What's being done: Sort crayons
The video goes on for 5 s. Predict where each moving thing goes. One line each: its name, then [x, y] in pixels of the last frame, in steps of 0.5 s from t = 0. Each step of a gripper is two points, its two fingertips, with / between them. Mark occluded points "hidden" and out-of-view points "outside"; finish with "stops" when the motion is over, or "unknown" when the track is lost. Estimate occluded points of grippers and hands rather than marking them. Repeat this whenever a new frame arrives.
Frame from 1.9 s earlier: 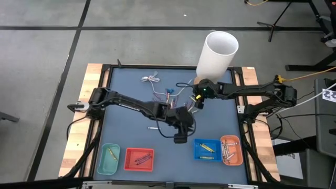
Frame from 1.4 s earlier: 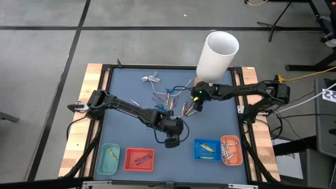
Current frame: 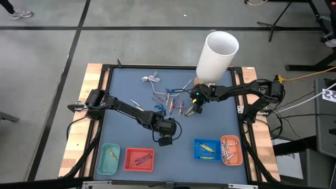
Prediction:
yellow crayon: [189, 111] [192, 114] [195, 118] stops
robot's left gripper: [168, 128]/[168, 130] [161, 119]/[161, 122] [155, 115]/[156, 117] stops
robot's right gripper: [194, 100]/[194, 100] [191, 102]/[191, 101] [185, 106]/[185, 106] [192, 114]/[192, 114] [201, 120]/[201, 119] [199, 118]/[199, 117] [200, 122]/[200, 120] [200, 120]/[199, 117] stops

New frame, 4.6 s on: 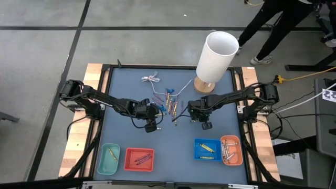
yellow crayon: [196, 120] [195, 120] [194, 128] [204, 146] [207, 152] [208, 155] stops
robot's left gripper: [157, 115]/[157, 117] [157, 115]/[157, 117] [157, 115]/[157, 117] [157, 115]/[157, 117] [157, 115]/[157, 117] [156, 113]/[157, 115] [149, 110]/[149, 113] [146, 109]/[145, 111] [141, 110]/[140, 112] [141, 111]/[141, 112] [145, 111]/[145, 111]
robot's right gripper: [200, 120]/[200, 119] [198, 119]/[198, 119] [198, 129]/[198, 129] [206, 143]/[206, 142] [208, 146]/[208, 144] [208, 143]/[207, 138] [208, 138]/[206, 133] [208, 139]/[206, 133] [207, 139]/[205, 133] [205, 140]/[204, 134] [197, 129]/[197, 124]

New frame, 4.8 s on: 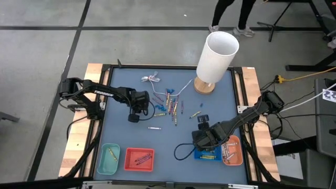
yellow crayon: hidden hidden hidden [167, 121] [167, 122] [167, 122] [166, 123] [174, 126] [191, 133] [202, 148] [204, 152]
robot's left gripper: [141, 112]/[141, 112] [158, 111]/[158, 111] [168, 116]/[168, 116] [169, 119]/[169, 119] [171, 120]/[171, 120] [170, 120]/[171, 120] [170, 120]/[170, 121] [170, 119]/[170, 121] [170, 119]/[170, 121] [168, 120]/[168, 123] [157, 123]/[157, 127]
robot's right gripper: [200, 134]/[199, 129] [193, 130]/[192, 124] [180, 121]/[179, 116] [173, 122]/[171, 118] [173, 120]/[171, 116] [172, 118]/[172, 117] [172, 120]/[172, 119] [177, 124]/[176, 123] [198, 133]/[197, 132] [210, 147]/[210, 146] [210, 149]/[209, 145]

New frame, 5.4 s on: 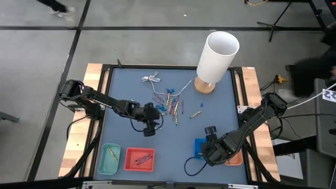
robot's left gripper: [159, 120]/[159, 124] [159, 115]/[159, 118] [158, 116]/[159, 118] [161, 119]/[161, 119] [171, 124]/[171, 124] [177, 124]/[177, 124] [177, 124]/[177, 124] [177, 123]/[177, 124] [177, 117]/[178, 121] [174, 114]/[175, 118] [162, 98]/[162, 101]
robot's right gripper: [209, 147]/[207, 141] [206, 142]/[205, 136] [200, 134]/[199, 129] [186, 126]/[185, 121] [181, 123]/[180, 117] [180, 125]/[179, 119] [180, 123]/[179, 122] [182, 128]/[182, 127] [195, 138]/[195, 137] [207, 148]/[206, 147] [208, 150]/[208, 149]

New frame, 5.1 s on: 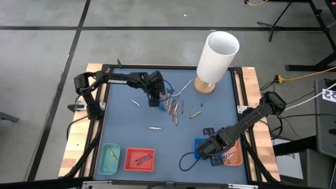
robot's left gripper: [160, 95]/[160, 99] [159, 96]/[158, 100] [156, 98]/[155, 101] [156, 98]/[155, 102] [155, 100]/[154, 102] [155, 101]/[155, 101] [158, 106]/[158, 106] [150, 139]/[150, 139] [140, 154]/[140, 154] [139, 155]/[139, 156] [141, 152]/[141, 156]
robot's right gripper: [208, 151]/[208, 149] [208, 152]/[207, 147] [208, 151]/[207, 147] [207, 151]/[206, 147] [205, 148]/[204, 143] [202, 131]/[202, 126] [206, 119]/[206, 114] [205, 116]/[205, 111] [194, 111]/[196, 107] [185, 103]/[188, 100] [183, 101]/[186, 98]

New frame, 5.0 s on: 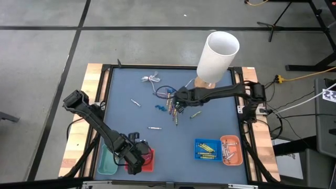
robot's left gripper: [141, 152]/[141, 156] [143, 149]/[143, 154] [143, 149]/[144, 154] [144, 149]/[144, 154] [141, 146]/[141, 151] [134, 124]/[135, 130] [131, 117]/[133, 122] [115, 117]/[118, 121] [112, 116]/[115, 119] [113, 114]/[114, 118] [108, 118]/[108, 119]
robot's right gripper: [183, 101]/[186, 98] [182, 104]/[185, 102] [182, 106]/[184, 104] [183, 105]/[183, 105] [174, 111]/[174, 110] [153, 131]/[153, 131] [154, 133]/[154, 132] [154, 131]/[154, 131] [157, 131]/[157, 131] stops

